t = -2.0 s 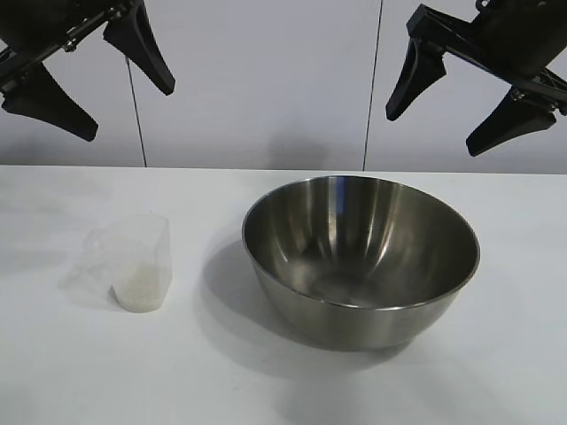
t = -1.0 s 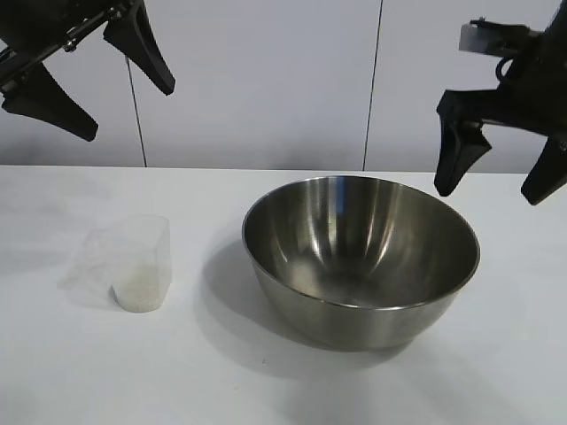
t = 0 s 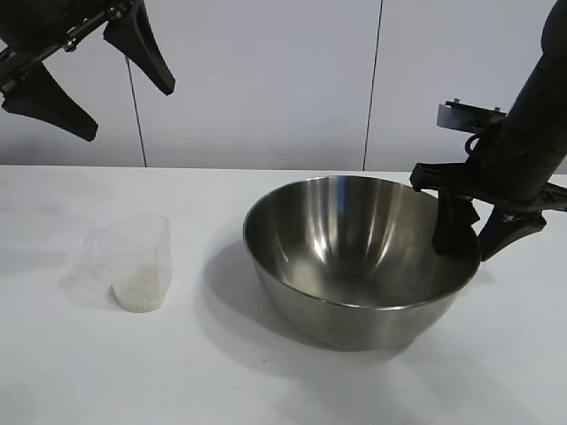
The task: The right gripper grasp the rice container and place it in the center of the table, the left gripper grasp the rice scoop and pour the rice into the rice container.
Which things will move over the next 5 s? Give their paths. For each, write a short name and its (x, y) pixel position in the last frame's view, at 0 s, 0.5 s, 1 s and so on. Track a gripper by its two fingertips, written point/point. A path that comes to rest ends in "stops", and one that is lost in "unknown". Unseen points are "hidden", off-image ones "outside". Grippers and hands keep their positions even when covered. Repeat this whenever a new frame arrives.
stainless steel bowl: (361, 261) (373, 259) (363, 250) (347, 195) (289, 236) (273, 263) (276, 268) stops
robot's left gripper: (105, 135)/(154, 107) (105, 135)/(154, 107) (105, 135)/(154, 107) (105, 135)/(154, 107) (105, 135)/(154, 107) (105, 135)/(154, 107) (105, 135)/(154, 107) (105, 135)/(154, 107) (105, 135)/(154, 107) (109, 112)/(155, 89) outside
robot's right gripper: (451, 258)/(480, 262) (456, 271)/(463, 273) (442, 270)/(443, 271) (425, 211)/(426, 211) (369, 243)/(370, 243) (357, 261)/(357, 261) (353, 260)/(368, 261) (348, 211)/(400, 221) (392, 133)/(445, 154) stops

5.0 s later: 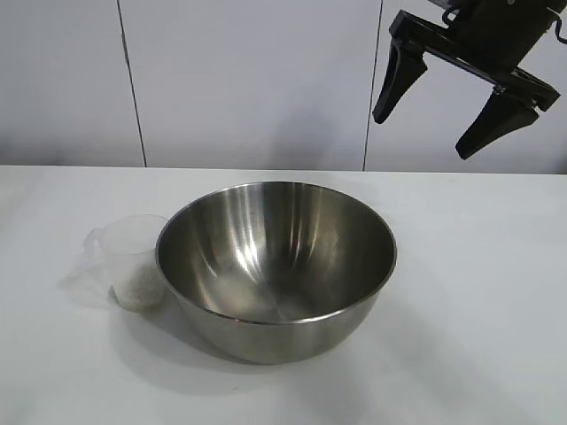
clear plastic measuring cup: (133, 261) (133, 261) (133, 261) (133, 261) (133, 261) (133, 261) (133, 261) (133, 261) (133, 261) (128, 260) (119, 245)
robot's left gripper: outside outside/(21, 107) outside/(46, 272) (30, 296)/(75, 317) (58, 300)/(100, 320) (53, 279)/(94, 295) (67, 286)/(107, 302) (77, 270)/(116, 284) (77, 262)/(117, 273) (85, 262)/(109, 269) (106, 256)/(108, 256)

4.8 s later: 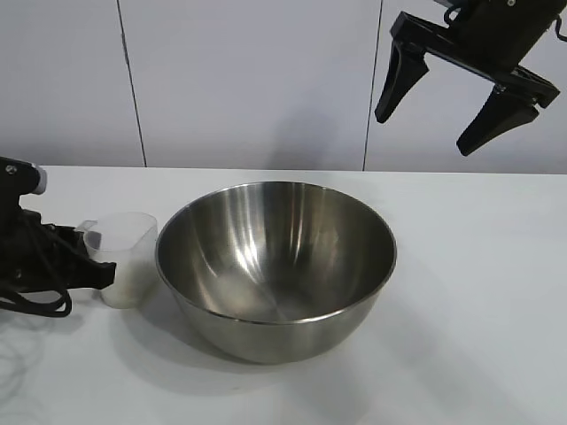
clear plastic measuring cup: (120, 259) (117, 224) (120, 170) (165, 137) (208, 146) (233, 166) (241, 191) (233, 196) (232, 203) (231, 208) (230, 209)
robot's left gripper: (96, 254)/(110, 258) (107, 225)/(107, 225) (107, 151)/(107, 151) (163, 116)/(163, 116) (223, 113)/(223, 113) (252, 132)/(252, 132) (281, 160)/(280, 160) (285, 164)/(285, 164) (289, 174)/(288, 174) (290, 185)/(290, 185) (290, 187)/(290, 187)

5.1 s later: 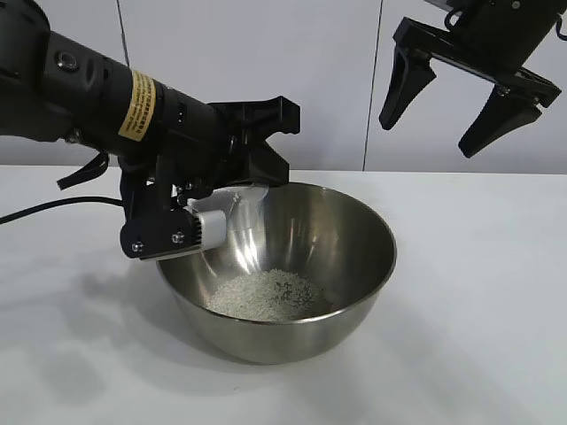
clear plastic measuring cup: (230, 209) (289, 191) (279, 101) (197, 55) (118, 134) (89, 185) (96, 212) (107, 234) (113, 245) (123, 245) (124, 245)
robot's left gripper: (290, 187)/(290, 187) (339, 146)/(339, 146) (291, 5)/(291, 5) (184, 35)/(184, 35) (82, 127)/(82, 127) (70, 169)/(70, 169) (97, 214)/(97, 215) (102, 241)/(102, 241) (92, 250)/(104, 252) (62, 265)/(102, 274) (23, 271)/(75, 283)

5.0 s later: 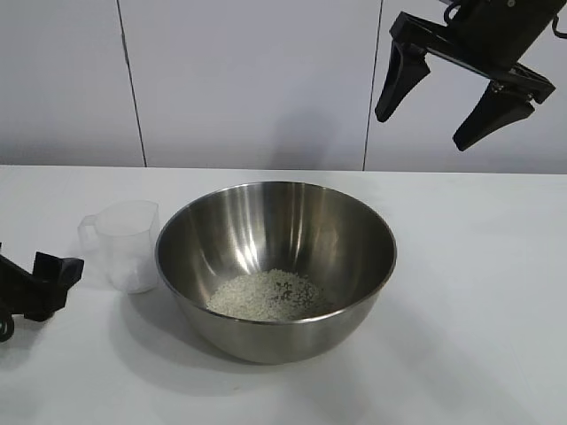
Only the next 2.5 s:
robot's left gripper: (27, 271)/(78, 284) (16, 237)/(69, 248) (6, 136)/(62, 143) (74, 78)/(131, 59) (111, 112)/(165, 85) (112, 110)/(165, 83)

